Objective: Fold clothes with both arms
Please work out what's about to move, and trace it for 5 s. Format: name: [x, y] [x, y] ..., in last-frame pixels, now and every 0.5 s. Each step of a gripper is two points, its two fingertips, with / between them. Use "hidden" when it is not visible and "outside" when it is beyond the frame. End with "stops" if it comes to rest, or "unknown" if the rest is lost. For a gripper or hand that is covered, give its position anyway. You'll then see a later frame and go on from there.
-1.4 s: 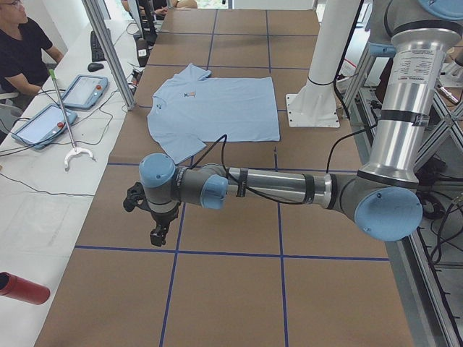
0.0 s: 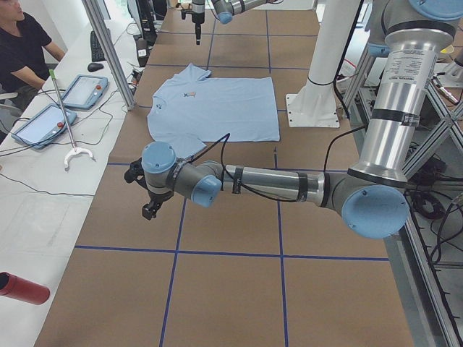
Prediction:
robot's right gripper: [198, 47]/[198, 41] [191, 60]/[190, 53] [191, 63]/[190, 56] [193, 66]/[192, 59] [192, 68]/[191, 61] [192, 68]/[192, 63] [191, 66]/[191, 66] [189, 65]/[189, 65] [191, 74]/[191, 74] [182, 90]/[182, 90] [178, 91]/[178, 91]

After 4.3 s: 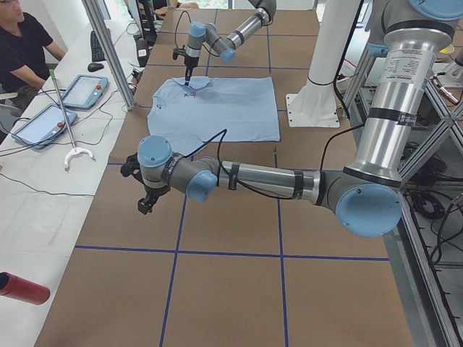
robot's left gripper: [150, 210]/[167, 191] [150, 211]/[167, 191] [145, 205]/[162, 186] [139, 185]/[153, 166] [158, 161]/[166, 143] [171, 153]/[175, 136] [174, 155]/[175, 138] [172, 161]/[172, 146] [174, 164]/[174, 150] [176, 167]/[176, 152] [176, 167]/[176, 153]
robot's right gripper: [186, 86]/[186, 86] [179, 91]/[179, 91] [177, 92]/[178, 88] [181, 83]/[184, 75] [195, 65]/[198, 57] [206, 52]/[206, 43] [207, 48]/[207, 40] stops

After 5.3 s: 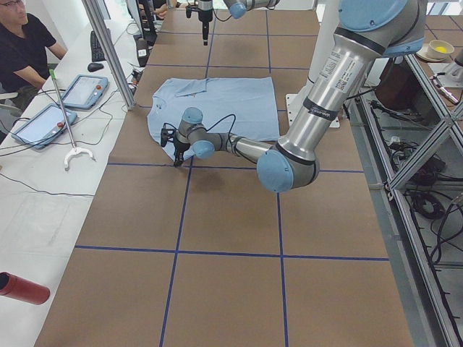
robot's left gripper: [176, 165]/[176, 155] [176, 156]/[176, 155] [174, 143]/[174, 143] [182, 117]/[182, 116] [185, 117]/[184, 111] [184, 117]/[183, 104] [193, 128]/[195, 113] [206, 131]/[209, 116] [215, 133]/[218, 118] stops
robot's right gripper: [206, 46]/[207, 39] [206, 47]/[207, 39] [206, 47]/[207, 40] [206, 47]/[207, 39] [206, 48]/[207, 40] [207, 47]/[207, 39] [215, 43]/[216, 36] [233, 47]/[234, 40] [254, 59]/[254, 52] [264, 72]/[265, 65] [263, 81]/[264, 73]

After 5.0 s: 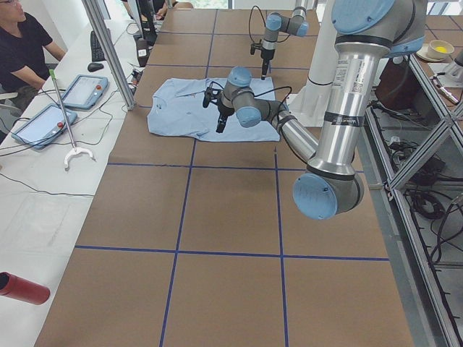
robot's left gripper: [218, 132]/[221, 116] [217, 131]/[221, 116] [218, 132]/[222, 116] [218, 132]/[222, 116] [218, 132]/[222, 116] [218, 132]/[222, 117] [218, 132]/[222, 117] [218, 133]/[222, 117] [236, 132]/[235, 116] [267, 135]/[263, 121] [277, 141]/[272, 128]

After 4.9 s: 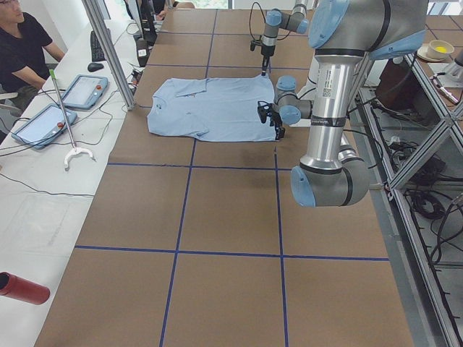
light blue T-shirt: [214, 109] [214, 109] [214, 109] [214, 109] [214, 109] [214, 109] [215, 108] [215, 108] [219, 106] [228, 103] [233, 101]
robot's left gripper: [276, 140]/[272, 127] [277, 145]/[273, 133] [277, 145]/[273, 135] [276, 144]/[274, 137] [277, 143]/[274, 136] [276, 142]/[274, 137] [276, 140]/[275, 138] [277, 134]/[277, 134] [279, 129]/[279, 128] [283, 121]/[283, 121] [296, 112]/[296, 111]
robot's right gripper: [263, 76]/[263, 76] [263, 76]/[263, 76] [262, 76]/[262, 76] [262, 76]/[262, 76] [262, 76]/[262, 76] [262, 76]/[262, 75] [261, 75]/[261, 75] [261, 75]/[261, 74] [265, 71]/[265, 70] [276, 61]/[276, 61] [290, 56]/[290, 56]

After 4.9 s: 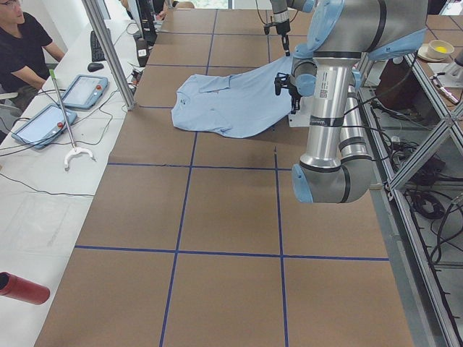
light blue T-shirt: [234, 101] [230, 102] [226, 103] [222, 104] [218, 104] [215, 105] [212, 105] stops
robot's left gripper: [292, 114]/[292, 114] [295, 108]/[295, 108] [267, 111]/[267, 111] [246, 110]/[246, 110] [225, 111]/[225, 111] [200, 115]/[200, 115] [188, 123]/[188, 122] [185, 122]/[185, 122] [186, 121]/[186, 120] [186, 122]/[186, 112] [187, 116]/[188, 103]
robot's right gripper: [288, 57]/[288, 57] [282, 57]/[282, 57] [258, 58]/[258, 58] [235, 57]/[235, 57] [217, 54]/[217, 54] [206, 54]/[206, 54] [201, 60]/[201, 60] [200, 62]/[200, 62] [201, 65]/[201, 65] [198, 66]/[203, 63] [205, 66]/[211, 61]

